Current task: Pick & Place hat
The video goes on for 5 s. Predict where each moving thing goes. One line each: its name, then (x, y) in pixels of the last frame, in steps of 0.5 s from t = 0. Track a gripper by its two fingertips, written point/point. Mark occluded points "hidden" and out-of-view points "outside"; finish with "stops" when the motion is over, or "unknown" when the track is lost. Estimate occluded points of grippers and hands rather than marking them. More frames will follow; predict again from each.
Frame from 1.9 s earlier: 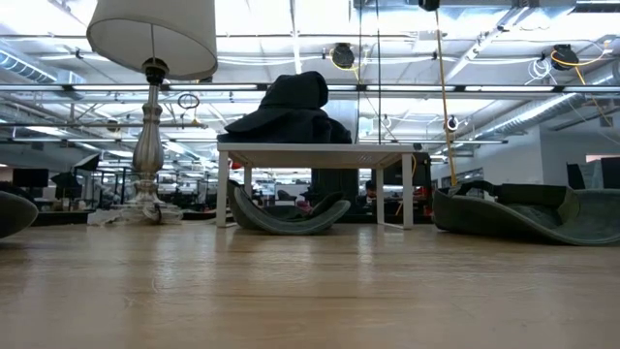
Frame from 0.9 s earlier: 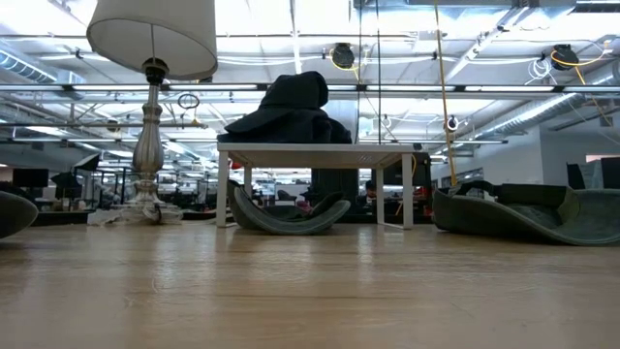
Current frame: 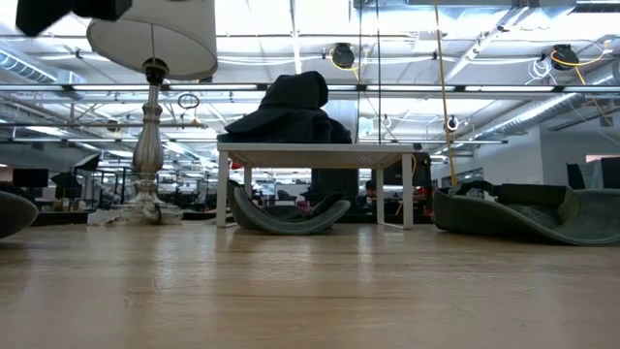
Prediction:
olive green baseball cap: (12, 213) (12, 213) (12, 213) (13, 209) (24, 161) (47, 54) hidden hidden hidden hidden hidden
robot's left gripper: outside/(12, 37) outside/(28, 163) outside outside outside outside outside outside outside outside outside

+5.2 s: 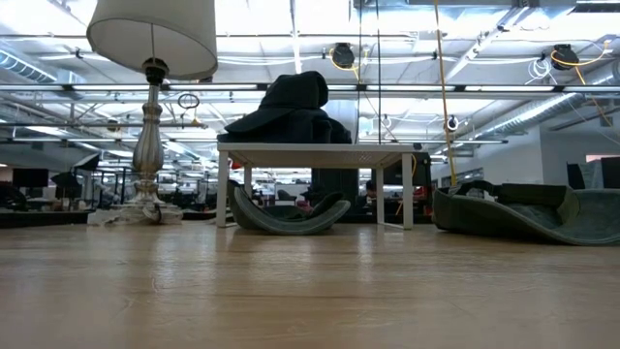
olive green baseball cap: hidden hidden hidden hidden hidden hidden hidden hidden hidden (360, 10) (328, 31)

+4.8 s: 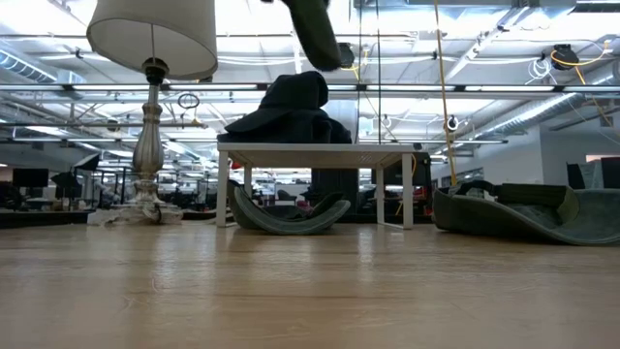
olive green baseball cap: (313, 27) (352, 37) (348, 52) (351, 74) (350, 91) (347, 102) (346, 104) (346, 107) stops
robot's left gripper: outside outside outside (352, 23)/(352, 23) (340, 61)/(340, 61) (341, 57)/(341, 57) (335, 66)/(336, 65) (335, 68)/(335, 67) (325, 81)/(326, 80) (322, 85)/(329, 77) (308, 76)/(320, 63)

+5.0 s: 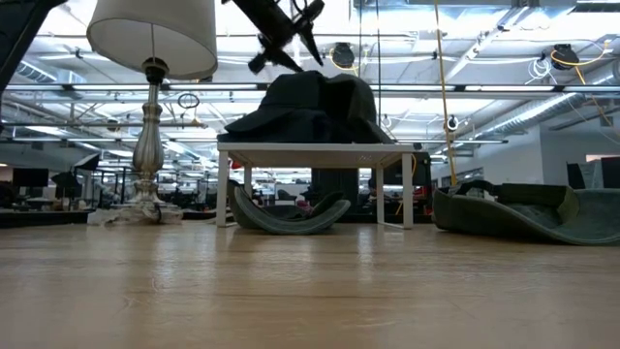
robot's left gripper: (308, 76)/(320, 63) (327, 32)/(338, 16) (332, 25)/(342, 8) (343, 9)/outside (341, 13)/outside (338, 18)/outside (337, 19)/(346, 0) (338, 18)/outside (339, 16)/outside (332, 29)/(342, 12) (324, 38)/(336, 23)
robot's right gripper: outside outside (400, 41)/(404, 42) (390, 98)/(395, 102) (389, 127)/(396, 138) (383, 132)/(390, 145) (382, 115)/(387, 129) (388, 123)/(389, 125) (391, 127)/(392, 127) (395, 110)/(395, 110) (399, 126)/(400, 126)

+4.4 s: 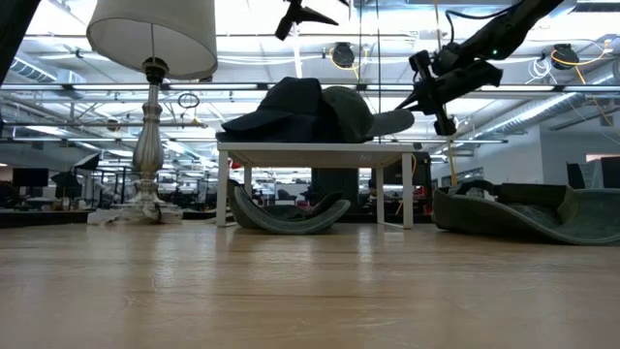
robot's left gripper: (337, 20)/(346, 1) (323, 39)/(336, 24) (327, 34)/(339, 18) (328, 32)/(340, 16) (329, 31)/(340, 15) (329, 31)/(341, 15) (333, 27)/(344, 10) (335, 25)/(345, 7) (341, 17)/outside (340, 8)/outside outside
robot's right gripper: (395, 109)/(395, 109) (398, 121)/(399, 121) (397, 128)/(399, 134) (394, 120)/(401, 138) (398, 127)/(408, 145) (423, 113)/(434, 132) (476, 113)/(491, 127) (497, 111)/(516, 123) (484, 114)/(507, 127) (481, 140)/(510, 151) (454, 113)/(477, 124)

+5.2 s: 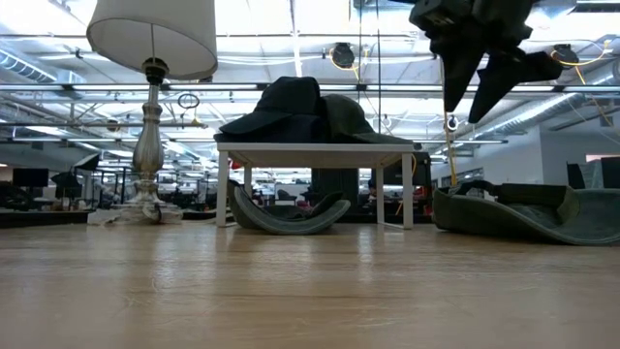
olive green baseball cap: (531, 213) (531, 214) (531, 215) (524, 201) (508, 164) (477, 81) hidden hidden hidden hidden hidden
robot's left gripper: outside (238, 5)/outside (233, 12)/outside (230, 13)/outside (225, 32)/(234, 16) outside outside outside outside outside outside
robot's right gripper: (452, 111)/(473, 120) (470, 145)/(491, 148) (487, 205)/(508, 204) (514, 216)/(516, 216) (525, 110)/(526, 111) outside outside outside outside outside outside

